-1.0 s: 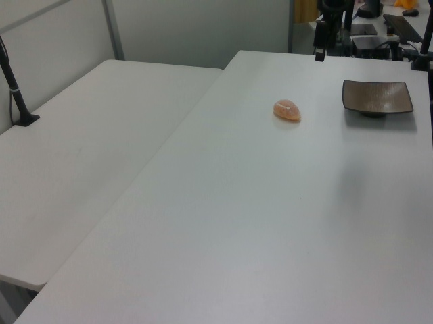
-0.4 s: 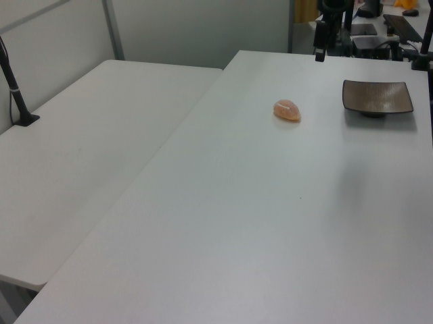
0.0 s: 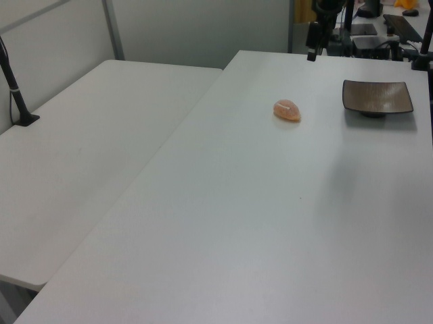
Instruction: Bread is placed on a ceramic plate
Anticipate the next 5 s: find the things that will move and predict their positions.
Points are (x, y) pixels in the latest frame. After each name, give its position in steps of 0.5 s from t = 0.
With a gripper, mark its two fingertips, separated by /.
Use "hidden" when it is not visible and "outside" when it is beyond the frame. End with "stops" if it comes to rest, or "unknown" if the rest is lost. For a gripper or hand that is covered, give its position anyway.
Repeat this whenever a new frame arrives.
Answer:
bread roll: (287, 111) (287, 111) (287, 111) (287, 111) (288, 111) (286, 105) (307, 75) (354, 65) (369, 85) (371, 101) (371, 101)
gripper: (322, 48)/(311, 60) (303, 58)/(285, 68) (295, 88)/(276, 96) (297, 97)/(278, 105) (294, 105)/(279, 112) (288, 104)/(281, 108) (307, 74)/(300, 78) (353, 65)/(348, 69) (370, 85)/(365, 91) (372, 79)/(361, 90) (362, 56)/(350, 64)

